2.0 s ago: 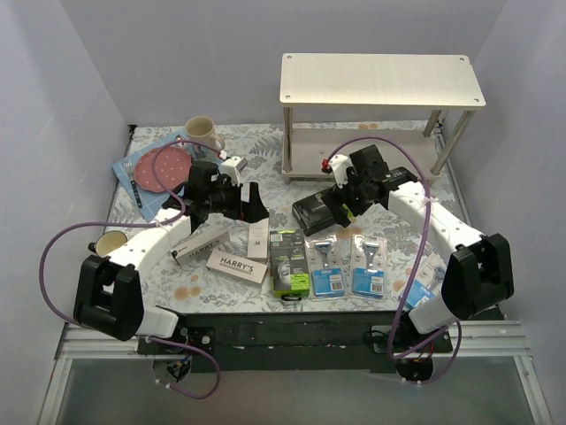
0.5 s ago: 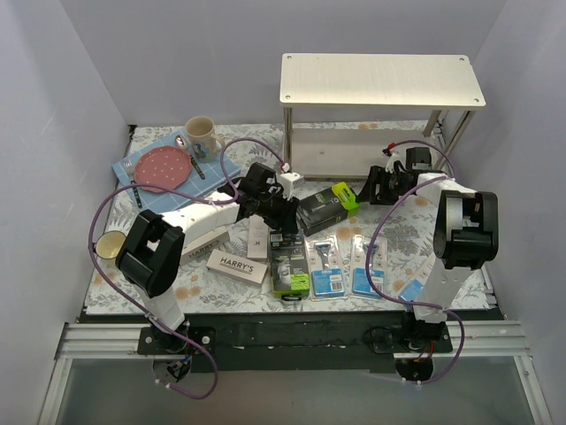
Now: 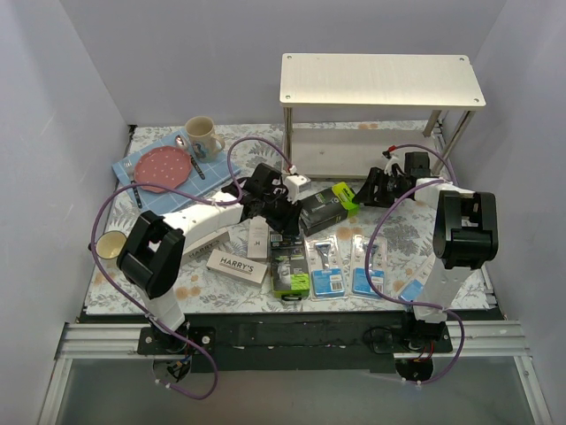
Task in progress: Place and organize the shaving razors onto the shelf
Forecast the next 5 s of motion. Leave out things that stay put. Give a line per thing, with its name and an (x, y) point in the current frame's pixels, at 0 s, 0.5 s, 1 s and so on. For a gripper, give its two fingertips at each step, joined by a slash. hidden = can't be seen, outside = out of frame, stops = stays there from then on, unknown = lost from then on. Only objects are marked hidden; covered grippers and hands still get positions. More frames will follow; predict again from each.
black and green razor box: (326, 208) (326, 208) (314, 221) (315, 220) (313, 219) (312, 219) (312, 218) (317, 211) (319, 198) (319, 181) (314, 168)
black and green razor box: (289, 264) (289, 264) (289, 264) (272, 265) (256, 263) stops
slim white razor box: (258, 236) (258, 236) (258, 236) (245, 232) (235, 228) stops
white Harry's box: (237, 267) (237, 267) (237, 267) (228, 269) (222, 271) stops
robot's left gripper: (293, 228)/(299, 233) (291, 229)/(297, 235) (311, 242)/(318, 247) (283, 242)/(289, 244) (288, 238)/(311, 237) (299, 246)/(316, 229) (303, 239)/(318, 218) (305, 234)/(314, 224) (308, 221)/(316, 213) (307, 193)/(315, 186) (297, 198)/(313, 190)
robot's right gripper: (353, 200)/(364, 203) (349, 197)/(354, 200) (339, 228)/(344, 231) (355, 215)/(362, 219) (347, 220)/(352, 224) (341, 221)/(341, 221) (333, 227)/(333, 227) (330, 239)/(330, 239) (329, 235)/(329, 235) (324, 210)/(324, 210) (317, 187)/(317, 187)

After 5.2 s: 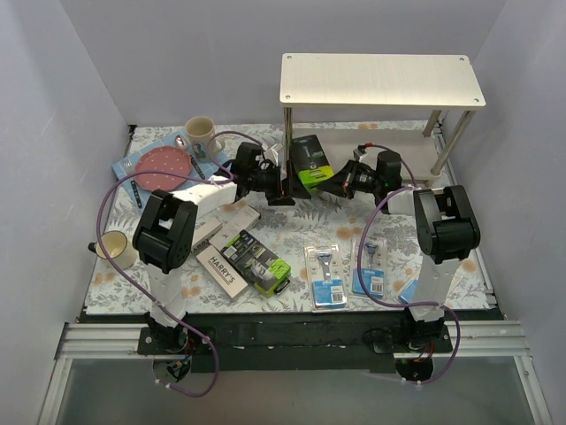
black and green razor box: (311, 164) (309, 161) (309, 160) (308, 152) (308, 148) (308, 144) stops
black and green razor box: (256, 263) (256, 263) (256, 263) (256, 263) (256, 263) (256, 263) (256, 263) (256, 263) (268, 248) (285, 229) (288, 229)
robot's left gripper: (295, 203)/(310, 196) (286, 215)/(297, 213) (282, 208)/(283, 208) (282, 208)/(283, 207) (281, 208)/(283, 208) (271, 207)/(286, 207) (235, 226)/(254, 225) (238, 270)/(247, 267) (234, 261)/(249, 255) (243, 247)/(256, 239) (264, 257)/(275, 245)
robot's right gripper: (318, 185)/(318, 185) (310, 182)/(310, 182) (310, 183)/(310, 183) (307, 176)/(307, 176) (305, 167)/(305, 167) (307, 184)/(312, 189) (295, 243)/(303, 238) (277, 261)/(285, 254) (281, 247)/(289, 244) (308, 226)/(319, 222) (317, 232)/(327, 232)

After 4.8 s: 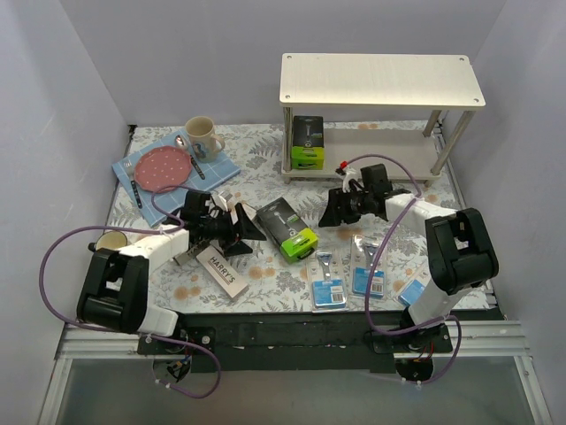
black and green razor box: (308, 143) (308, 143) (308, 143) (308, 143) (308, 143) (308, 143) (308, 143) (308, 143) (308, 140) (312, 128) (312, 127)
black and green razor box: (287, 229) (290, 228) (291, 227) (291, 226) (291, 226) (296, 222) (309, 222) (315, 219) (333, 185) (346, 162) (361, 154)
robot's left gripper: (253, 250)/(266, 238) (272, 239)/(283, 227) (266, 229)/(280, 217) (261, 258)/(269, 252) (272, 256)/(278, 250) (282, 249)/(282, 248) (297, 248)/(298, 247) (299, 249)/(305, 245) (295, 238)/(303, 240) (292, 239)/(300, 241) (291, 242)/(300, 243)
robot's right gripper: (318, 224)/(330, 221) (304, 233)/(313, 232) (298, 243)/(305, 244) (300, 234)/(308, 236) (301, 234)/(309, 235) (309, 236)/(320, 240) (308, 229)/(319, 242) (317, 231)/(322, 236) (337, 199)/(342, 203) (347, 174)/(352, 179) (361, 168)/(367, 173)

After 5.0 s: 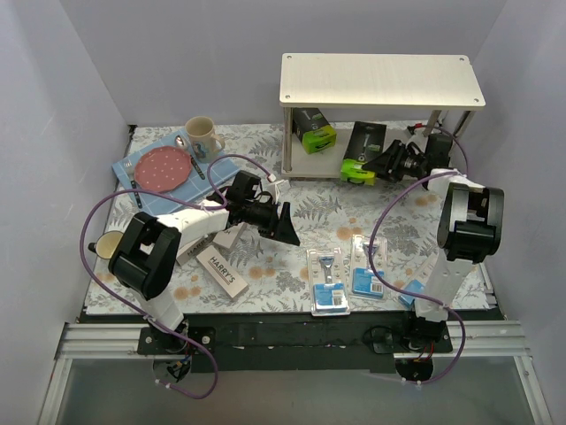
black and green razor box: (312, 127) (312, 127) (312, 127) (312, 127) (312, 127) (312, 127) (313, 132) (309, 143) stops
robot's left gripper: (291, 242)/(300, 243) (290, 242)/(299, 243) (290, 236)/(299, 238) (272, 211)/(282, 213) (263, 214)/(273, 214) (264, 216)/(274, 215) (265, 217)/(275, 216) (265, 216)/(275, 215) (265, 211)/(274, 210) (264, 210)/(274, 211) (260, 223)/(270, 224)
robot's right gripper: (363, 166)/(368, 171) (361, 155)/(372, 164) (331, 169)/(345, 161) (327, 166)/(333, 151) (324, 155)/(327, 142) (321, 151)/(323, 140) (321, 156)/(321, 156) (304, 166)/(304, 166) (319, 181)/(323, 163) (349, 174)/(366, 173) (366, 159)/(380, 169)

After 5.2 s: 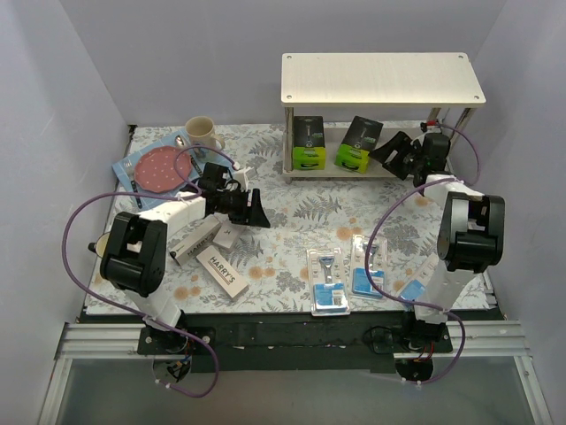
black and green razor box: (359, 144) (358, 144) (349, 142) (340, 142) stops
robot's left gripper: (259, 225)/(270, 225) (255, 230)/(268, 232) (251, 231)/(265, 234) (252, 230)/(265, 233) (251, 217)/(270, 220) (280, 226)/(292, 229) (281, 224)/(295, 229) (276, 222)/(291, 228) (237, 211)/(258, 217) (233, 212)/(254, 218) (227, 211)/(249, 218)
robot's right gripper: (370, 153)/(383, 164) (365, 139)/(375, 149) (356, 136)/(364, 143) (344, 136)/(353, 142) (353, 165)/(367, 173) (362, 224)/(381, 221) (362, 248)/(379, 243) (363, 249)/(383, 245) (351, 244)/(371, 237) (350, 238)/(370, 229) (350, 237)/(370, 227)

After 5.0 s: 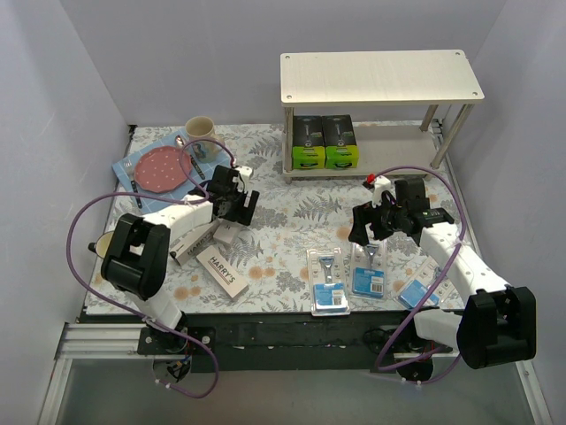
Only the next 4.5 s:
slim white razor box: (233, 222) (246, 228) (271, 242) (270, 243) (271, 242) (277, 242) (278, 242) (279, 240) (296, 221) (368, 165)
robot's left gripper: (227, 211)/(249, 218) (248, 221)/(261, 230) (269, 221)/(278, 245) (225, 186)/(249, 202) (205, 185)/(232, 197) (213, 188)/(238, 198) (216, 186)/(240, 196) (219, 185)/(243, 195) (223, 181)/(246, 190) (228, 174)/(251, 181)
robot's right gripper: (350, 237)/(370, 227) (345, 219)/(358, 198) (332, 242)/(333, 213) (300, 247)/(293, 220) (289, 251)/(279, 226) (299, 253)/(294, 234) (296, 252)/(296, 227) (299, 256)/(299, 236) (310, 237)/(314, 220) (369, 192)/(385, 185)

